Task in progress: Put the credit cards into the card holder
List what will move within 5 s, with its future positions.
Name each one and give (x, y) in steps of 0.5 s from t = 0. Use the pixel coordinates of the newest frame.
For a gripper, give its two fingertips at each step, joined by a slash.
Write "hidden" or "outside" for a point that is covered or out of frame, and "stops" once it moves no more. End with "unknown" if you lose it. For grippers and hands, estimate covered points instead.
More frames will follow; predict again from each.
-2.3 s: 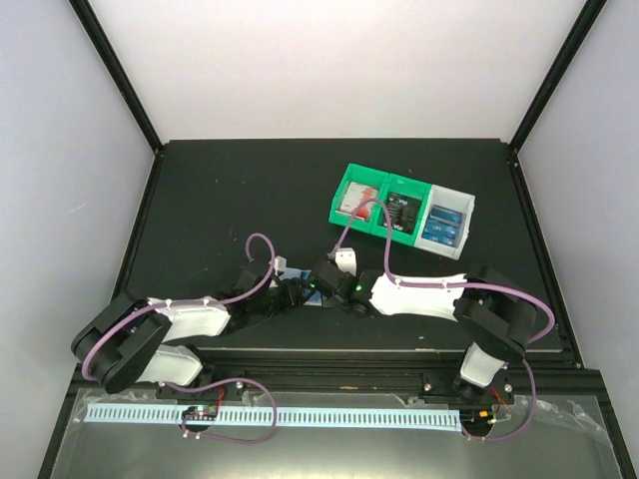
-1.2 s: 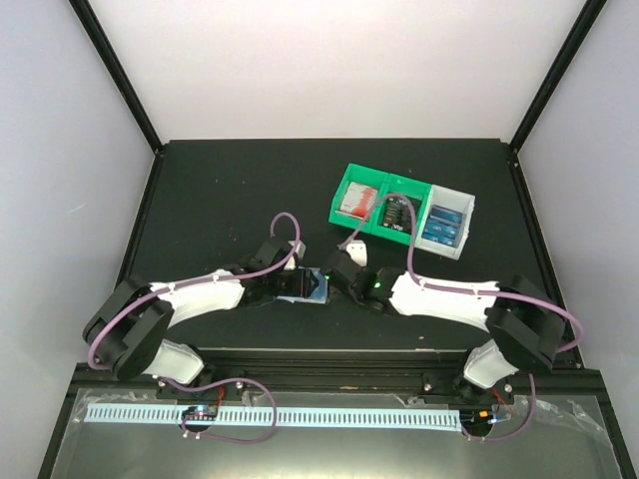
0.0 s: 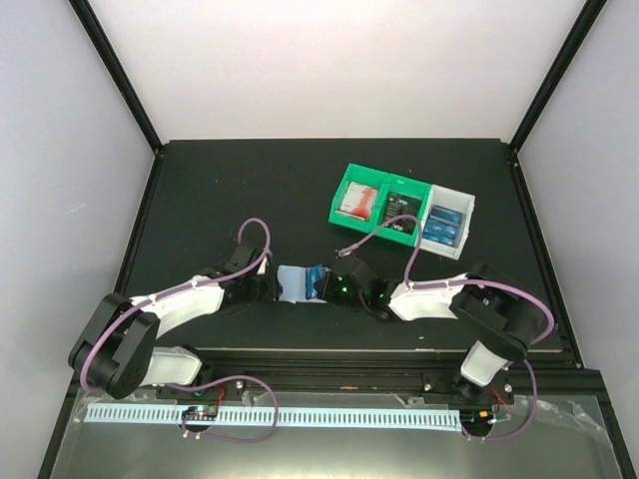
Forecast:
blue credit card: (316, 282) (313, 282) (313, 282) (311, 282) (308, 282) (307, 282) (302, 282) (296, 283) (291, 284) stops
right gripper: (315, 283)/(316, 288) (307, 283)/(308, 288) (308, 283)/(310, 288) (306, 284)/(307, 289) (302, 284)/(303, 289) (302, 285)/(303, 289) (297, 285)/(298, 289) (292, 285)/(293, 289) (293, 283)/(294, 289) (290, 281)/(291, 288) (287, 281)/(288, 287)

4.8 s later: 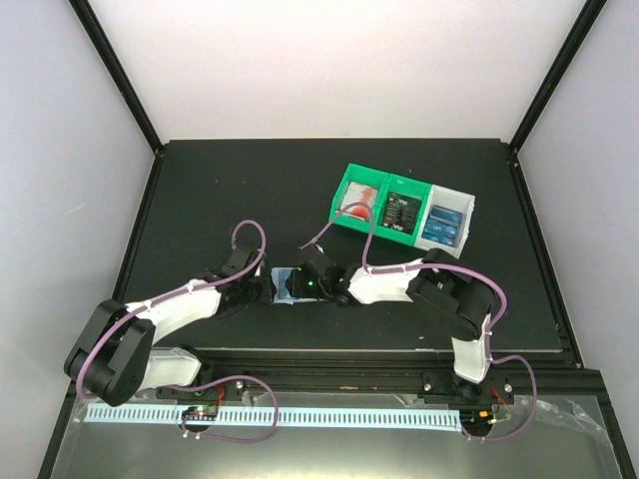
left gripper: (277, 286)/(276, 292) (274, 285)/(273, 291) (273, 286)/(272, 292) (274, 286)/(273, 293) (272, 286)/(271, 293) (273, 281)/(272, 288) (277, 282)/(276, 288) (279, 283)/(278, 288) (280, 285)/(279, 290) (285, 284)/(284, 289) (296, 282)/(295, 287)
right gripper: (286, 281)/(287, 287) (288, 280)/(289, 287) (288, 281)/(290, 289) (287, 281)/(289, 289) (285, 280)/(287, 287) (290, 279)/(291, 286) (289, 281)/(293, 295) (287, 282)/(290, 297) (287, 281)/(290, 297) (291, 281)/(294, 297) (308, 279)/(312, 295)

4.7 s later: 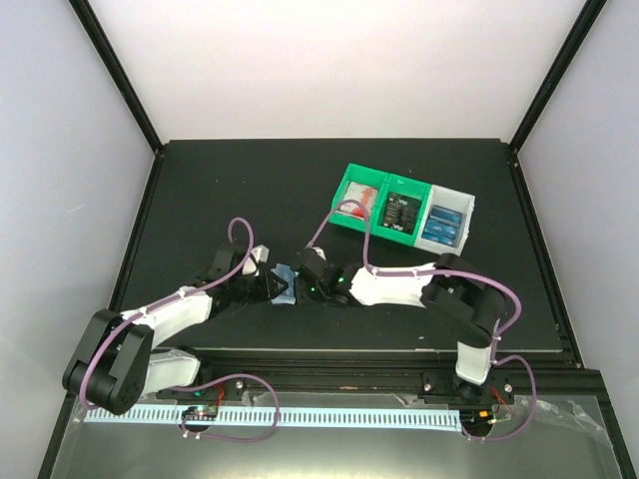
blue credit card: (445, 217) (445, 217) (445, 217) (445, 217) (445, 217) (445, 217) (445, 217) (436, 214) (420, 211) (413, 210) hidden
green and white card bins: (401, 211) (401, 211) (401, 211) (401, 211) (401, 211) (401, 211) (401, 210) (392, 205) (379, 198) (373, 196) (373, 196)
left gripper: (289, 283)/(288, 287) (303, 281)/(302, 286) (306, 272)/(305, 279) (302, 261)/(301, 272) (297, 260)/(294, 272) (291, 259)/(288, 273) (287, 249)/(287, 261) (296, 224)/(297, 233) (300, 207)/(301, 215) (305, 197)/(307, 205) (311, 196)/(313, 203)
right gripper: (296, 280)/(299, 297) (319, 277)/(322, 292) (357, 263)/(361, 276) (400, 244)/(403, 257) (427, 238)/(427, 250) (454, 232)/(452, 244) (458, 246)/(455, 254) (455, 243)/(453, 251) (439, 231)/(438, 241) (418, 212)/(420, 222) (404, 208)/(411, 218)

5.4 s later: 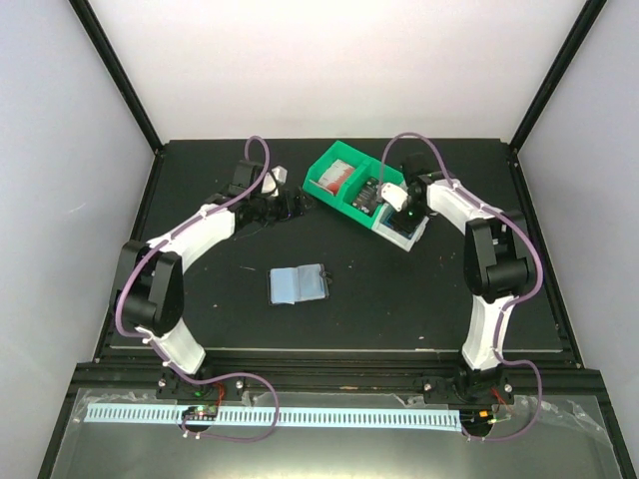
blue credit card: hidden hidden hidden hidden hidden (407, 217) hidden (336, 202) (305, 232) (301, 244) (297, 254)
left gripper: (315, 200)/(316, 206) (310, 200)/(311, 207) (310, 200)/(311, 207) (310, 200)/(311, 207) (310, 200)/(311, 207) (309, 200)/(310, 207) (307, 203)/(308, 210) (301, 206)/(302, 211) (293, 233)/(294, 241) (291, 244)/(291, 249) (287, 251)/(287, 255)
right gripper: (393, 219)/(404, 229) (389, 222)/(406, 234) (386, 221)/(408, 236) (389, 217)/(408, 230) (392, 213)/(407, 224) (395, 207)/(406, 215) (395, 188)/(403, 195) (349, 190)/(352, 195) (314, 222)/(315, 227) (310, 235)/(312, 239) (307, 244)/(308, 249)

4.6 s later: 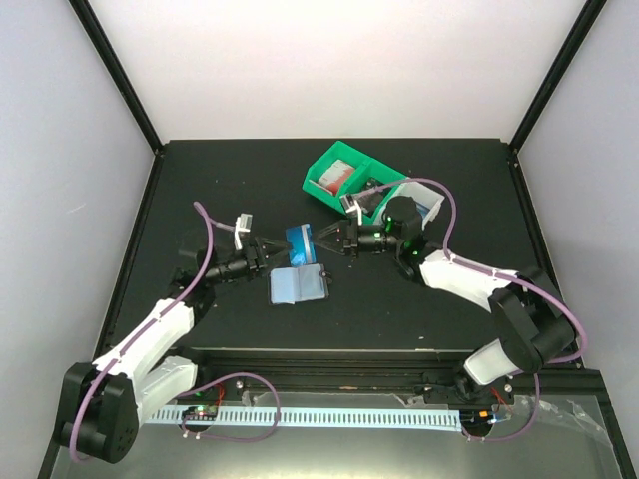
blue credit card: (301, 245) (297, 255) (292, 268) (287, 280) (288, 276) (288, 275) (291, 279) (293, 275) (293, 278) (295, 281) (298, 282)
left gripper: (291, 244)/(291, 249) (287, 252)/(287, 256) (284, 264)/(284, 268) (280, 274)/(280, 278) (283, 270)/(283, 274) (283, 270)/(283, 274) (285, 273)/(285, 277) (287, 270)/(287, 274) (287, 272)/(287, 276) (289, 275)/(289, 279) (293, 277)/(293, 281)
right gripper: (310, 237)/(312, 241) (307, 245)/(308, 250) (310, 261)/(313, 272) (316, 279)/(322, 297) (318, 281)/(324, 300) (311, 277)/(318, 299) stops

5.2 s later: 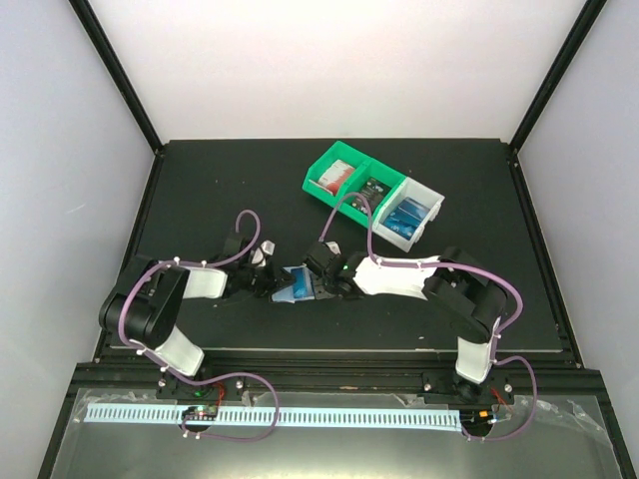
black card holder with clear sleeves: (299, 284) (299, 284) (300, 283) (303, 283) (303, 283) (303, 283) (303, 283) (292, 283) (285, 281) (287, 283) (290, 284)
blue credit card: (300, 282) (302, 282) (306, 282) (314, 281) (315, 280) (315, 280) (315, 280) hidden hidden hidden hidden
left gripper: (296, 278)/(295, 282) (299, 280)/(298, 284) (306, 281)/(304, 286) (317, 279)/(315, 285) (298, 274)/(296, 282) (288, 280)/(286, 288) (287, 282)/(285, 290) (273, 283)/(272, 291) (264, 284)/(263, 292) (268, 283)/(267, 291) (272, 282)/(271, 289)
right gripper: (310, 276)/(316, 298) (314, 276)/(318, 298) (318, 276)/(322, 298) (323, 274)/(326, 296) (317, 272)/(321, 288) (317, 270)/(322, 284) (318, 272)/(323, 287) (308, 265)/(311, 280) (296, 255)/(299, 271) (285, 258)/(287, 274) (282, 256)/(284, 266)

